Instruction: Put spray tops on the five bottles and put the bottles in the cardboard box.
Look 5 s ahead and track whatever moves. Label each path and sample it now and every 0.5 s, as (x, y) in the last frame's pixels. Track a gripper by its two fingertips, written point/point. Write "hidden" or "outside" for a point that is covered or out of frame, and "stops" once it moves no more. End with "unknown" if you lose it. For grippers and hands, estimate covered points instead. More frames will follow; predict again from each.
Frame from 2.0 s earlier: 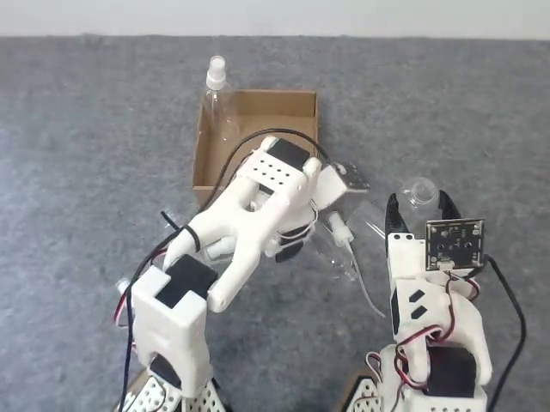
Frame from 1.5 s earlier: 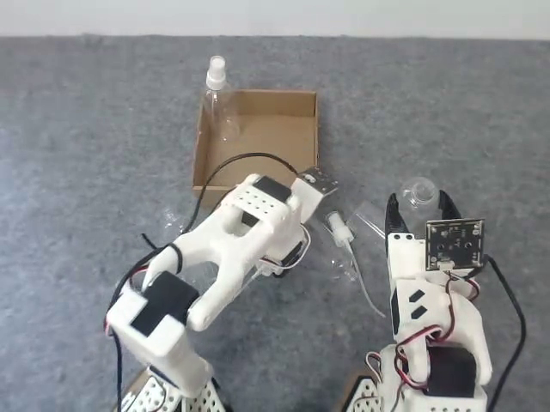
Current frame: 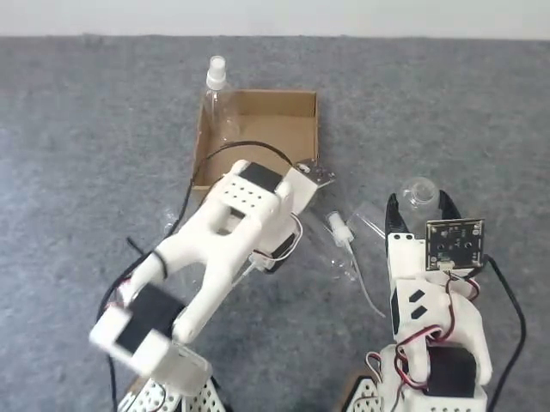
white spray top with dip tube: (253, 266) hidden hidden hidden (208, 192) (180, 179) (168, 170) (181, 169) (210, 176) (221, 181) (225, 184)
clear plastic bottle: (418, 209) (402, 209) (382, 211) (339, 226) (311, 236) (306, 241) (298, 249) (286, 264) (277, 255) stops
left gripper: (259, 246)/(272, 263) (252, 233)/(268, 246) (242, 218)/(262, 229) (221, 201)/(246, 209) (195, 185)/(225, 188) (160, 170)/(197, 164) (145, 161)/(187, 150) (159, 161)/(202, 151) (189, 167)/(231, 159) (200, 170)/(243, 165) (203, 173)/(247, 168)
right gripper: (394, 193)/(441, 190) (378, 195)/(425, 189) (356, 200)/(402, 190) (313, 221)/(352, 199) (284, 236)/(319, 206) (277, 241)/(311, 211) (270, 252)/(302, 221) (262, 271)/(291, 237) (252, 263)/(280, 228) stops

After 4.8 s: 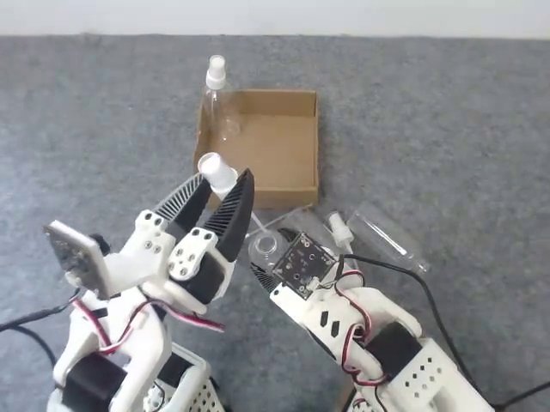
white spray top with dip tube: (226, 184) (223, 185) (226, 188) (238, 195) (249, 204) (266, 217) (274, 235) (270, 233) (271, 234) (276, 236) (277, 236)
clear plastic bottle: (276, 255) (276, 255) (276, 255) (276, 255) (279, 254) (287, 250) stops
left gripper: (205, 173)/(248, 167) (200, 173)/(246, 168) (205, 176)/(247, 173) (219, 179)/(258, 180) (235, 187)/(268, 191) (256, 200)/(288, 212) (271, 205)/(299, 227) (253, 197)/(290, 212) (265, 202)/(285, 210) (281, 207)/(289, 213) (283, 206)/(290, 211)
right gripper: (250, 263)/(279, 228) (250, 262)/(279, 228) (250, 262)/(279, 228) (250, 262)/(279, 228) (252, 262)/(280, 227) (261, 261)/(288, 223) stops

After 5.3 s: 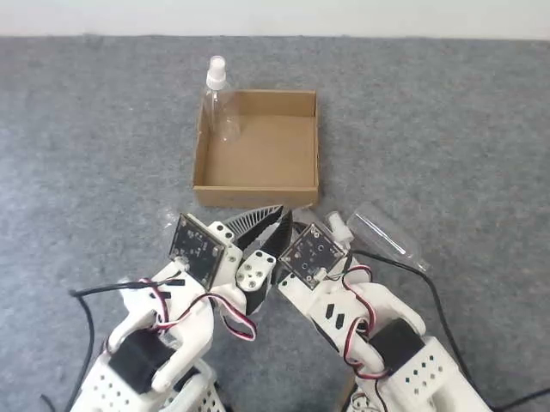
white spray top with dip tube: (278, 236) (279, 239) (277, 239) (273, 252) (271, 260) (271, 260) (271, 260) (272, 259) (272, 253) (250, 221) (214, 179)
clear plastic bottle: (290, 249) (290, 250) (290, 251) (290, 260) (290, 265) (290, 265) (291, 265) (291, 264) (290, 259) (274, 231) (241, 194)
left gripper: (284, 205)/(291, 210) (261, 191)/(271, 197) (243, 187)/(261, 193) (260, 197)/(276, 205) (269, 201)/(284, 211) (230, 188)/(246, 194) (160, 181)/(177, 182) (126, 200)/(143, 198) (107, 213)/(124, 209) stops
right gripper: (264, 259)/(291, 221) (261, 256)/(290, 221) (261, 256)/(290, 223) (261, 268)/(288, 232) (260, 275)/(285, 237) (260, 274)/(285, 237) (261, 274)/(286, 236) (262, 272)/(287, 235) (261, 267)/(288, 228) (248, 243)/(274, 202) (217, 209)/(244, 170)

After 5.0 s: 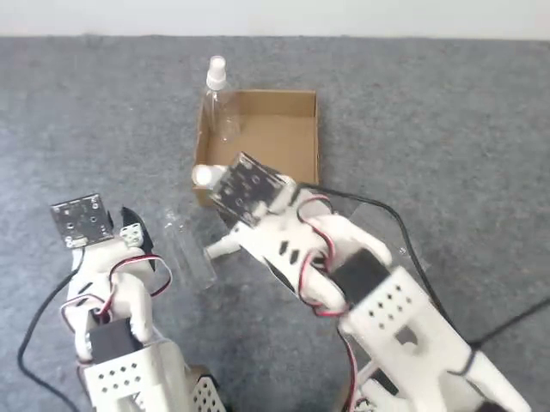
white spray top with dip tube: (214, 179) (210, 150) (207, 121) (205, 104) (206, 107) (206, 111) (207, 107) (213, 104) stops
clear plastic bottle: (241, 194) (233, 171) (225, 147) (221, 134) stops
right gripper: (217, 209)/(244, 170) (211, 180)/(242, 147) (205, 151)/(239, 125) (201, 134)/(238, 113) (199, 135)/(238, 115) (197, 136)/(237, 118) (198, 132)/(239, 117) (205, 136)/(246, 120) (208, 145)/(260, 120) (204, 147)/(258, 115) (212, 146)/(272, 115)

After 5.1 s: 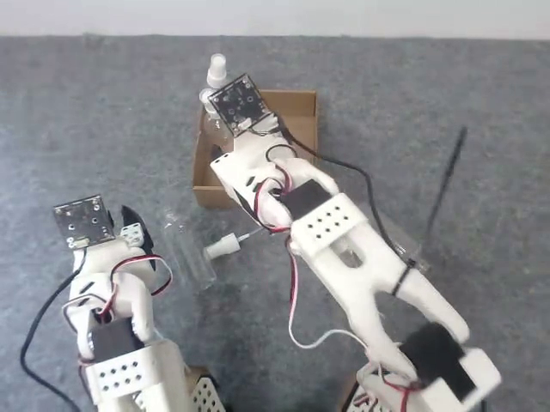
clear plastic bottle: (320, 243) hidden hidden hidden hidden hidden (317, 251) (309, 248) (302, 248) (300, 254) (297, 260)
right gripper: (214, 146)/(275, 115) (242, 175)/(301, 142) (258, 200)/(309, 170) (273, 225)/(318, 198) (284, 245)/(324, 220) (288, 247)/(326, 224) (293, 244)/(330, 231) (295, 235)/(331, 241) (296, 228)/(331, 248) (293, 224)/(332, 246) (289, 220)/(334, 243)

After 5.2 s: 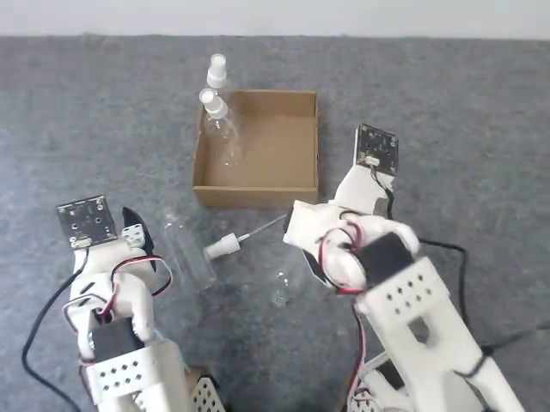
right gripper: (288, 219)/(334, 242) (296, 241)/(326, 235) (305, 264)/(318, 228) (309, 278)/(312, 223) (307, 285)/(304, 224) (295, 287)/(289, 241) (290, 286)/(284, 247) (288, 285)/(293, 250) (286, 284)/(303, 253) (281, 284)/(301, 254) (274, 284)/(292, 255)

